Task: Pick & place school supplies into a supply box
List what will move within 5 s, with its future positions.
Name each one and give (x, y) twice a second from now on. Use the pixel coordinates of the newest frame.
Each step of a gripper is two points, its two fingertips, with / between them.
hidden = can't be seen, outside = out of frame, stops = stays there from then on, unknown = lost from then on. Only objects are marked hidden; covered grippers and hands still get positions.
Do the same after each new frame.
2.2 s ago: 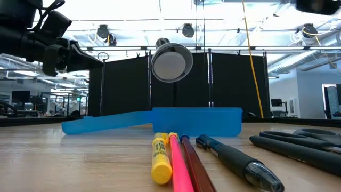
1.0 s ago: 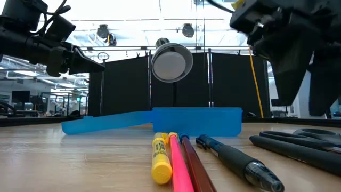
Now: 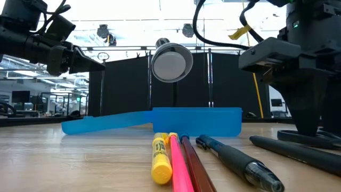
black-handled scissors: (322, 141) (316, 140) (309, 139) (300, 138) (295, 137) (294, 137) (288, 137) (287, 138) (286, 138) (311, 137) (334, 136)
robot's right gripper: (297, 132)/(317, 133) (302, 138)/(311, 138) (288, 137)/(294, 137) (270, 115)/(274, 116) (273, 115)/(275, 115) (274, 119)/(277, 120) (260, 117)/(274, 123) (255, 116)/(271, 122) (270, 147)/(287, 149) (310, 148)/(326, 145) outside

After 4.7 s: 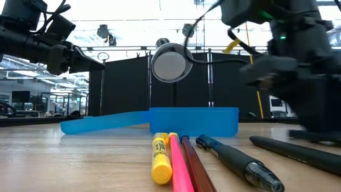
black-handled scissors: (327, 137) (339, 135) (329, 136) (330, 135) (317, 122) (303, 107) (274, 86) (194, 83) (195, 101) (201, 112) (207, 124)
robot's right gripper: (340, 147)/outside outside (340, 151)/outside (326, 130)/(330, 129) (306, 106)/(307, 106) (283, 86)/(284, 86) (251, 65)/(252, 66) (193, 63)/(193, 64) (196, 79)/(197, 80) (203, 95)/(203, 95) (206, 110)/(207, 110)

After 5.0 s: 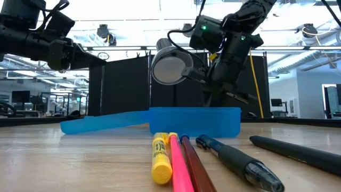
robot's left gripper: (114, 57)/(114, 58) (114, 58)/(114, 58) (114, 59)/(114, 59) (114, 58)/(114, 59) (114, 58)/(114, 59) (114, 58)/(114, 59) (114, 59)/(114, 60) (114, 62)/(113, 63) (112, 70)/(112, 69) (111, 67)/(111, 67) (112, 71)/(112, 70)
robot's right gripper: (206, 110)/(207, 110) (197, 102)/(206, 106) (189, 26)/(194, 40) outside outside outside (230, 18)/(230, 19) (270, 60)/(270, 60) (278, 82)/(278, 82) (294, 104)/(294, 104) (289, 116)/(289, 116)

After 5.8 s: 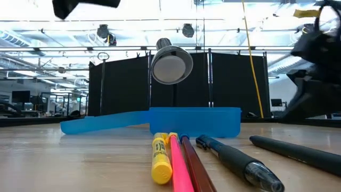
yellow highlighter: (161, 158) (161, 158) (162, 158) (162, 158) (162, 158) (162, 158) (162, 158) (162, 158) (162, 158) (162, 158) (152, 158)
pink pencil with yellow eraser: (180, 165) (180, 165) (180, 165) (181, 165) (181, 165) (181, 165) (181, 165) (181, 165) (181, 165) (181, 165) (201, 167)
dark red pencil with blue eraser: (196, 166) (197, 166) (197, 166) (197, 166) (197, 166) (197, 166) (197, 166) (197, 166) (197, 166) (197, 166) (222, 166)
robot's left gripper: (132, 8)/(133, 5) outside (152, 8)/(154, 6) (164, 52)/(166, 49) (161, 91)/(164, 88) (178, 83)/(181, 81) (179, 58)/(180, 57) (196, 93)/(206, 91) (163, 120)/(186, 119) (173, 119)/(191, 117) (166, 130)/(187, 130)
robot's right gripper: (277, 107)/(277, 107) (313, 33)/(313, 33) (285, 50)/(285, 50) (276, 46)/(276, 46) (280, 30)/(280, 30) (275, 41)/(275, 41) (277, 42)/(277, 42) stops

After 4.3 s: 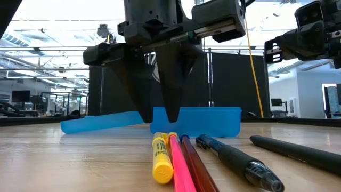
yellow highlighter: (162, 158) (157, 158) (142, 158) (121, 155) (109, 141) (132, 100) (176, 7) (213, 23) (198, 69) (185, 107) (183, 116)
pink pencil with yellow eraser: (181, 165) (191, 166) (212, 168) (221, 167) (219, 166) stops
dark red pencil with blue eraser: (197, 166) (209, 166) (234, 166) (242, 166) (240, 166) stops
black retractable pen: (239, 163) (240, 162) (246, 162) (263, 162) (278, 163) stops
robot's left gripper: (167, 119)/(187, 118) (167, 124)/(187, 123) (163, 144)/(183, 145) (159, 143)/(176, 146) (175, 143)/(180, 144) (177, 104)/(183, 104) (202, 14)/(206, 11) (223, 15)/(226, 12) (200, 79)/(203, 78) (197, 96)/(200, 95) (196, 110)/(199, 109)

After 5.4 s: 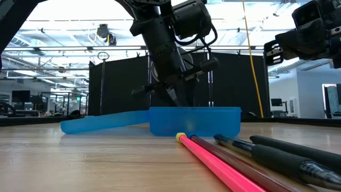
pink pencil with yellow eraser: (217, 166) (217, 166) (217, 166) (217, 166) (197, 167) (147, 167) (107, 167) stops
robot's left gripper: (194, 112)/(202, 109) (201, 67)/(211, 61) (184, 41)/(192, 35) (232, 114)/(243, 108) (224, 127)/(235, 123) (207, 145)/(219, 141) (199, 90)/(208, 85) (183, 122)/(191, 120) (203, 109)/(210, 106) (301, 31)/(313, 16) outside
robot's right gripper: (277, 42)/(277, 42) (277, 41)/(277, 41) (277, 47)/(277, 47) (276, 44)/(276, 44) (276, 44)/(276, 44) (276, 44)/(276, 44) (276, 44)/(276, 44) (276, 44)/(276, 44) (272, 47)/(272, 47) stops

